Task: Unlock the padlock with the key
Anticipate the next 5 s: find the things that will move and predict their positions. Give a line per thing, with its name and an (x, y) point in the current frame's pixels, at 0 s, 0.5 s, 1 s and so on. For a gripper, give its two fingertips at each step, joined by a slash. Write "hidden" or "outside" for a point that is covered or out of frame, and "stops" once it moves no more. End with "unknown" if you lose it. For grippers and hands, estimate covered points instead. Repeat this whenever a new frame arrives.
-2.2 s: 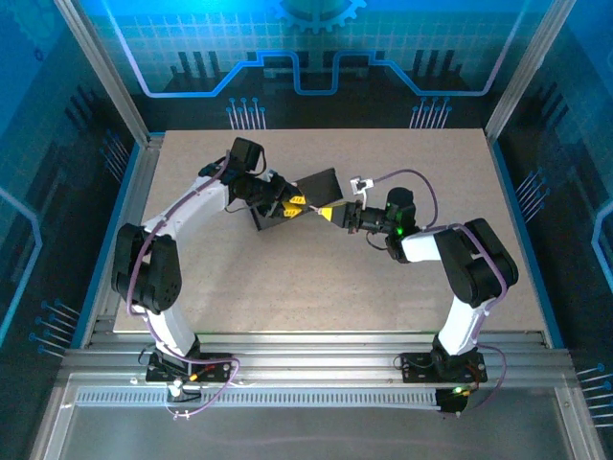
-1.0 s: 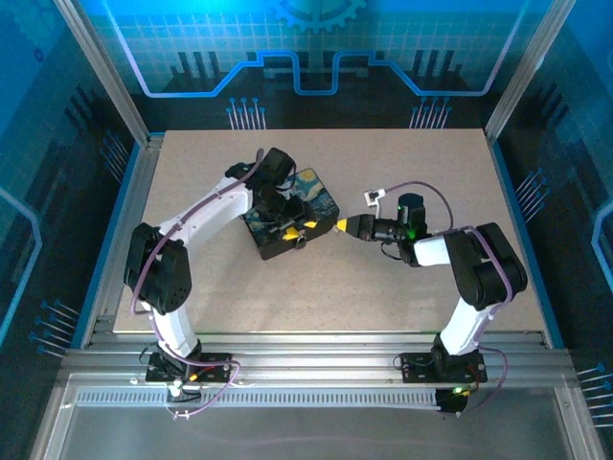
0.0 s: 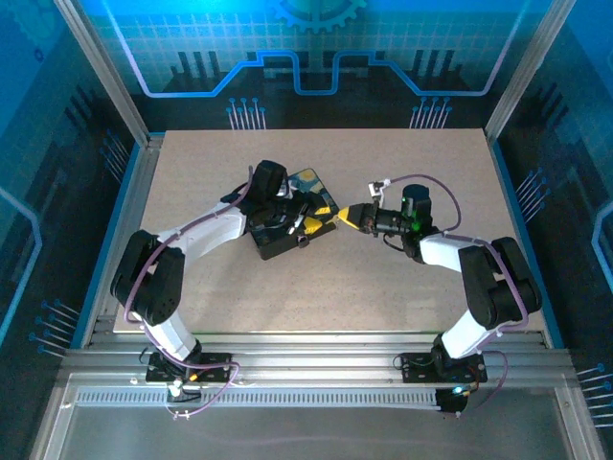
small keys on a ring: (334, 219) (328, 218) (326, 214) (326, 213) (327, 213) (327, 213) (326, 214) (325, 215) (339, 217) (357, 218) (360, 219)
robot's left gripper: (321, 223)/(329, 211) (319, 222)/(325, 212) (319, 215)/(322, 210) (319, 210)/(319, 209) (320, 211)/(320, 211) (320, 211)/(320, 211) (320, 211)/(320, 211) (314, 217)/(321, 206) (301, 245)/(320, 236) (297, 251)/(318, 244) (292, 242)/(308, 237)
robot's right gripper: (340, 214)/(340, 214) (332, 211)/(332, 211) (329, 208)/(329, 209) (328, 207)/(328, 208) (334, 207)/(336, 213) (327, 207)/(328, 211) (325, 210)/(325, 211) (326, 211)/(326, 212) (352, 215)/(352, 215) (363, 214)/(363, 214) (365, 217)/(365, 218)

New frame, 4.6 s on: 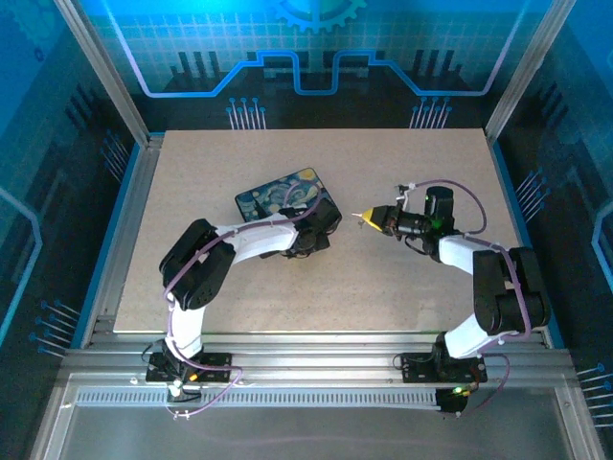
Starry Night tin box: (287, 213) (286, 210) (285, 208) (284, 205) (295, 201) (310, 198) (314, 196) (311, 195) stops
small padlock: hidden hidden hidden hidden (312, 218) (319, 211) (321, 205) (318, 203) stops
small keys on a ring: (360, 218) (360, 219) (360, 220) (359, 222) (350, 225) (345, 218) (345, 211) (341, 208) (335, 204) stops
robot's left gripper: (296, 247)/(317, 241) (291, 242)/(306, 238) (291, 238)/(301, 235) (292, 237)/(300, 235) (300, 223)/(308, 218) (322, 210)/(328, 202) (324, 209)/(328, 200) (319, 204)/(322, 196) stops
robot's right gripper: (364, 215)/(364, 216) (365, 217)/(365, 218) (364, 218)/(364, 218) (363, 220)/(363, 220) (358, 221)/(358, 221) (347, 215)/(348, 215) (351, 209)/(351, 209) (345, 205)/(345, 204) (339, 201)/(339, 201) stops

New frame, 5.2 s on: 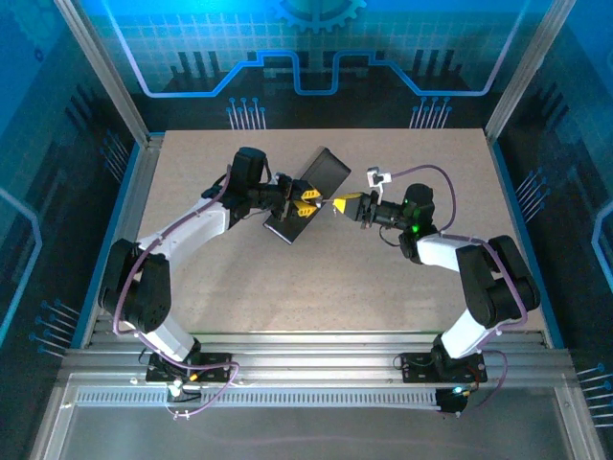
Starry Night tin box: (306, 195) (306, 195) (305, 195) (305, 195) (304, 195) (304, 195) (301, 195) (299, 195) (297, 195) (295, 197) (293, 199)
small padlock: (313, 202) (312, 202) (312, 202) (311, 202) (311, 202) (310, 202) (307, 201) (305, 201) (303, 203) (302, 206) (301, 209)
small keys on a ring: (332, 204) (332, 204) (331, 206) (331, 205) (328, 206) (327, 203) (324, 202) (321, 202) (318, 204) (315, 207) (313, 211)
robot's left gripper: (315, 205)/(317, 196) (314, 205)/(316, 196) (314, 205)/(316, 196) (313, 206)/(315, 197) (312, 205)/(314, 196) (312, 205)/(314, 196) (309, 204)/(312, 195) (308, 205)/(310, 196) (306, 207)/(308, 198) (304, 207)/(306, 198) (302, 213)/(305, 204)
robot's right gripper: (336, 201)/(337, 200) (336, 202)/(337, 201) (335, 203)/(335, 203) (333, 203)/(333, 203) (332, 203)/(332, 202) (331, 199)/(331, 199) (327, 198)/(327, 198) (325, 199)/(325, 199) (321, 202)/(321, 202) (312, 203)/(312, 203) (329, 210)/(333, 204)

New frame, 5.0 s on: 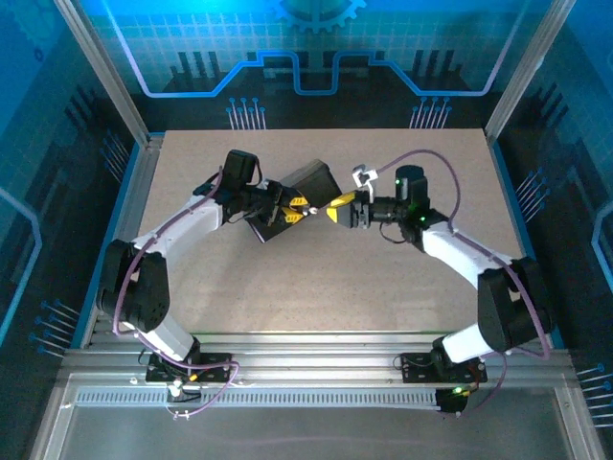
robot's right gripper: (328, 211)/(332, 205) (326, 224)/(332, 212) (319, 215)/(323, 204) (318, 217)/(321, 207) (308, 221)/(311, 211) (310, 223)/(313, 211) (320, 223)/(322, 213) (315, 220)/(317, 211) (310, 220)/(311, 212) stops

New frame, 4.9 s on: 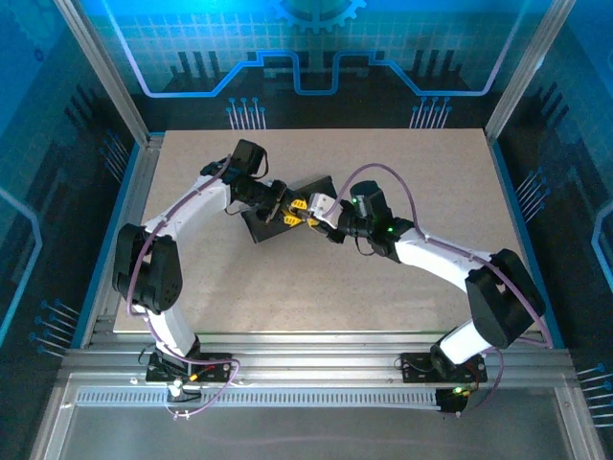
Starry Night tin box: (290, 208) (289, 208) (287, 206) (288, 206) (288, 207) (288, 207) (288, 206) (287, 206) (287, 205) (285, 196) (292, 202)
small padlock: (300, 213) (300, 213) (299, 211) (299, 212) (299, 213) (298, 212) (298, 212) (297, 211) (295, 210) (301, 205) (318, 214)
robot's left gripper: (301, 218)/(305, 210) (301, 218)/(305, 209) (300, 216)/(304, 208) (300, 216)/(305, 208) (299, 218)/(304, 209) (298, 217)/(303, 209) (297, 217)/(302, 209) (298, 215)/(302, 207) (298, 215)/(302, 207) (301, 207)/(301, 207) (294, 205)/(297, 201)
robot's right gripper: (311, 220)/(312, 216) (312, 217)/(313, 216) (313, 213)/(313, 213) (325, 201)/(329, 200) (316, 222)/(320, 214) (313, 219)/(316, 211) (320, 201)/(325, 199) (311, 213)/(315, 215) (308, 217)/(309, 217) (307, 213)/(308, 213) (321, 215)/(321, 216)

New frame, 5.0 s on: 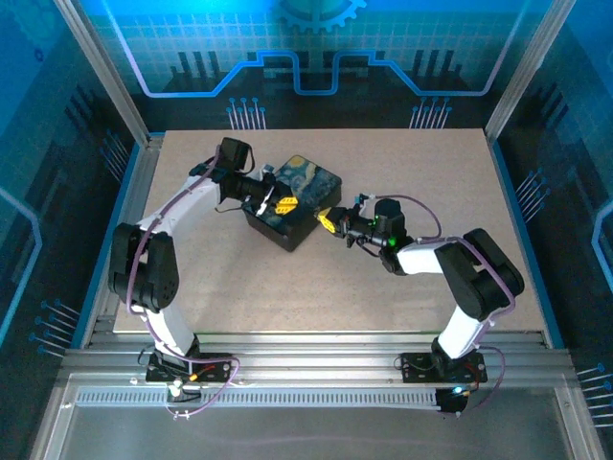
Starry Night tin box: (292, 202) (291, 201) (291, 201) (291, 201) (291, 201) (291, 201) (291, 201) (294, 197) (298, 195) (301, 184) (305, 183)
small padlock: (318, 214) (321, 226) (319, 227) (319, 227) (319, 227) (319, 228) (319, 227) (323, 215) (327, 211) (329, 202) (330, 203)
small keys on a ring: (321, 218) (330, 239) (324, 240) (323, 240) (322, 240) (320, 242) (318, 245) (320, 234) (323, 229) (324, 216) (324, 218)
robot's left gripper: (295, 205)/(297, 202) (281, 206)/(285, 201) (268, 204)/(276, 199) (263, 200)/(272, 195) (260, 204)/(269, 199) (258, 212)/(267, 208) (258, 212)/(267, 208) (258, 213)/(267, 208) (257, 210)/(266, 205) (272, 184)/(282, 181) (278, 186)/(288, 184)
robot's right gripper: (320, 215)/(320, 215) (334, 238)/(335, 242) (332, 216)/(340, 219) (323, 234)/(333, 230) (319, 234)/(328, 231) (318, 229)/(321, 229) (321, 228)/(323, 228) (325, 218)/(326, 218) (329, 214)/(330, 214) (330, 207)/(330, 207) (333, 205)/(334, 205)

